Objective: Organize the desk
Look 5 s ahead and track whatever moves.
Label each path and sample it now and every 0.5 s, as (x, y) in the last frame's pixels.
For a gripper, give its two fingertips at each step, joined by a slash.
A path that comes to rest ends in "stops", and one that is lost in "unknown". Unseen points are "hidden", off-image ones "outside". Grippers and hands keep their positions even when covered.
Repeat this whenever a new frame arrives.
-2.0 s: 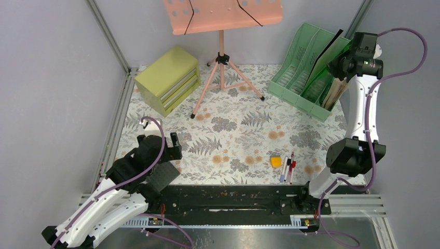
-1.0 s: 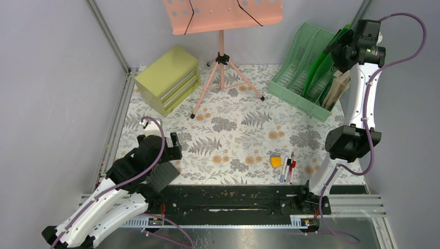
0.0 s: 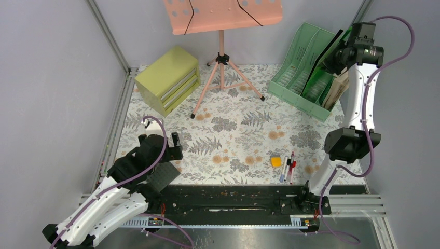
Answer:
robot's left gripper: (160, 148)/(181, 147) (160, 148)/(181, 147) (160, 148)/(181, 147) (160, 148)/(181, 147) (160, 148)/(181, 147) (160, 148)/(182, 147) (161, 148)/(182, 147) (161, 149)/(182, 148) (161, 149)/(182, 148) (177, 141)/(198, 141) (178, 121)/(194, 113)
robot's right gripper: (319, 66)/(320, 67) (326, 66)/(326, 66) (327, 72)/(327, 72) (319, 68)/(321, 70) (313, 63)/(323, 73) (314, 72)/(328, 84) (297, 92)/(312, 101) (277, 129)/(290, 135) (277, 140)/(290, 146) stops

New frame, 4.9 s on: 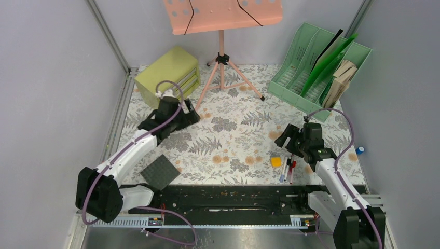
yellow-green drawer cabinet: (168, 80) (168, 80) (168, 80) (169, 78) (168, 79) (162, 89) (158, 96) (156, 99) (155, 102) stops
robot's left gripper: (182, 124)/(199, 117) (161, 106)/(177, 97) (155, 104)/(170, 99) (160, 99)/(162, 98) (158, 102)/(160, 100) (149, 117)/(152, 116) (143, 132)/(146, 131) (138, 143)/(154, 135) (150, 137)/(167, 132) (153, 137)/(172, 134) (153, 137)/(172, 134)
robot's right gripper: (275, 141)/(288, 147) (274, 141)/(288, 148) (274, 142)/(287, 148) (273, 142)/(286, 148) (273, 142)/(286, 148) (273, 142)/(286, 147) (273, 142)/(286, 147) (270, 138)/(283, 143) (238, 136)/(251, 137) (197, 132)/(208, 134) (178, 127)/(186, 132)

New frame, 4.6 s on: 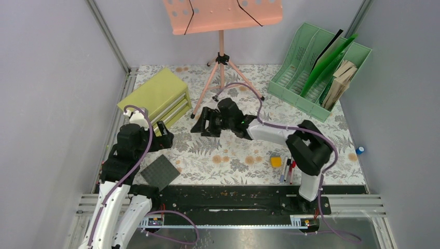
robot's left gripper: (153, 137)/(173, 134) (152, 137)/(172, 134) (141, 135)/(162, 132) (141, 135)/(162, 132) (139, 134)/(161, 132) (138, 134)/(160, 132) (131, 132)/(154, 129) (135, 136)/(157, 133) (136, 136)/(159, 134) (138, 135)/(160, 134) (135, 137)/(157, 133)
robot's right gripper: (192, 131)/(201, 134) (176, 124)/(183, 130) (165, 123)/(170, 129) (161, 123)/(165, 128) (159, 124)/(163, 128) (155, 120)/(156, 122) (155, 120)/(157, 123) (155, 118)/(156, 120) (156, 116)/(157, 118) (157, 117)/(157, 117) (160, 119)/(160, 119)

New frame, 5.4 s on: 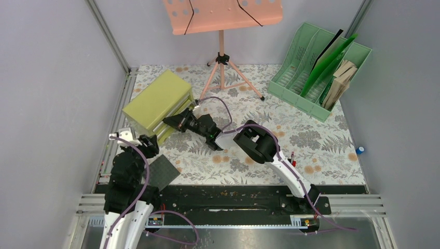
robot's left gripper: (145, 136)/(155, 135) (164, 129)/(164, 129) (161, 124)/(161, 124) (160, 127)/(160, 127) (157, 127)/(157, 127) (153, 129)/(154, 129) (148, 130)/(149, 130) (147, 131)/(147, 131) stops
robot's right gripper: (164, 120)/(164, 120) (164, 120)/(164, 120) (166, 121)/(166, 121) (167, 122)/(167, 122) (169, 124)/(169, 124) (170, 126)/(170, 126) (173, 129)/(173, 129) (175, 130)/(175, 130) (178, 130)/(179, 133) (182, 132)/(186, 138) (172, 125)/(179, 132)

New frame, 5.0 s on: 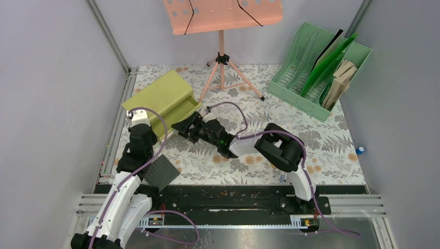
robot's left gripper: (144, 130)/(145, 130) (146, 128)/(146, 128) (146, 128)/(147, 128) (146, 128)/(148, 128) (142, 130)/(153, 127) (139, 128)/(161, 125) (149, 127)/(171, 127) (153, 133)/(173, 133) stops
robot's right gripper: (172, 125)/(179, 132) (173, 127)/(175, 128) (175, 128)/(177, 130) (177, 129)/(181, 135) (187, 135)/(195, 142) (205, 142)/(217, 149) (235, 156)/(251, 159) (257, 156)/(278, 158) (266, 153)/(285, 155) (268, 158)/(282, 158) (270, 158)/(281, 158)

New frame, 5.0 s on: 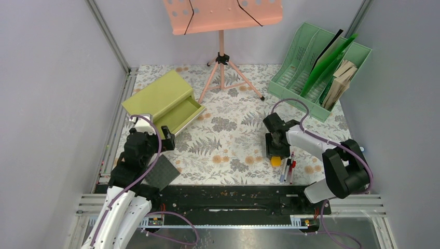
small orange-yellow block: (276, 160) (275, 159) (268, 159) (251, 155) (227, 147) (208, 138) (196, 126) (185, 117) (181, 115) (180, 115) (177, 118)
robot's right gripper: (270, 158)/(281, 158) (269, 157)/(279, 157) (264, 157)/(273, 157) (247, 152)/(255, 152) (220, 144)/(229, 143) (203, 136)/(212, 135) (192, 125)/(201, 124) (180, 114)/(189, 113) (177, 113)/(186, 112) stops

